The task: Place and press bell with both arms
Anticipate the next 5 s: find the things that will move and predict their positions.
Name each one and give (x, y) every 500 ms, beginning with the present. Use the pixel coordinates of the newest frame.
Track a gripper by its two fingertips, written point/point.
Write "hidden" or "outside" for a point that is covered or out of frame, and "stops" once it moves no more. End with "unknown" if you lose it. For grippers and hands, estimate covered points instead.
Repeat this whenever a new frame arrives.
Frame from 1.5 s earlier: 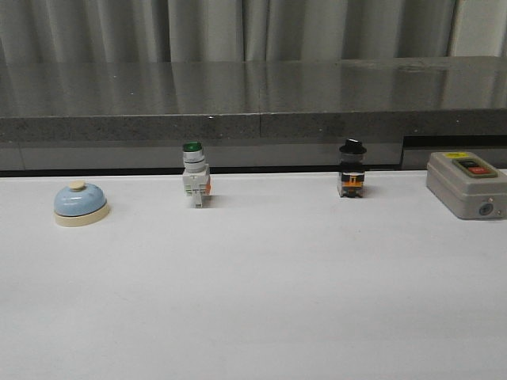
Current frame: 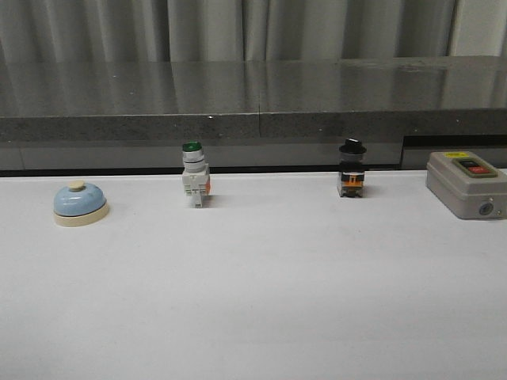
blue bell with cream base: (81, 204) (81, 204) (81, 204) (81, 204) (81, 204) (80, 204) (101, 162) (135, 92) (232, 126) (276, 228) (275, 247)
robot's left gripper: outside outside outside (12, 98)/(70, 98) (54, 173)/(106, 175) (61, 209)/(109, 211) (67, 206)/(103, 207) (91, 64)/(130, 64) (239, 132)/(278, 138) (267, 244)/(306, 260) (262, 244)/(319, 270)

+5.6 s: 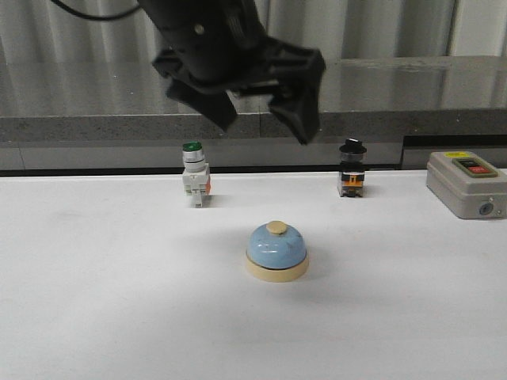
robot's left gripper: (243, 125)/(305, 134) (21, 67)/(87, 65) outside outside stops

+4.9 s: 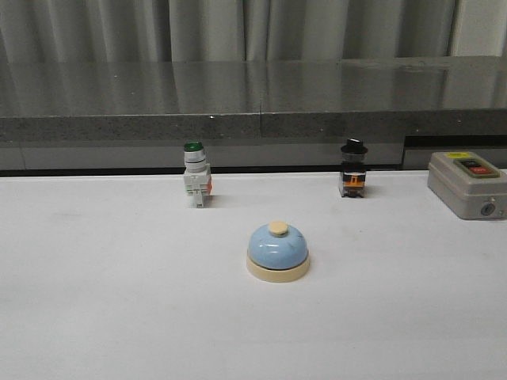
robot's right gripper: outside outside outside outside (347, 169)/(347, 169) (278, 213)/(278, 213) (273, 227)/(273, 227) (294, 137)/(294, 137) (456, 72)/(456, 72) outside outside

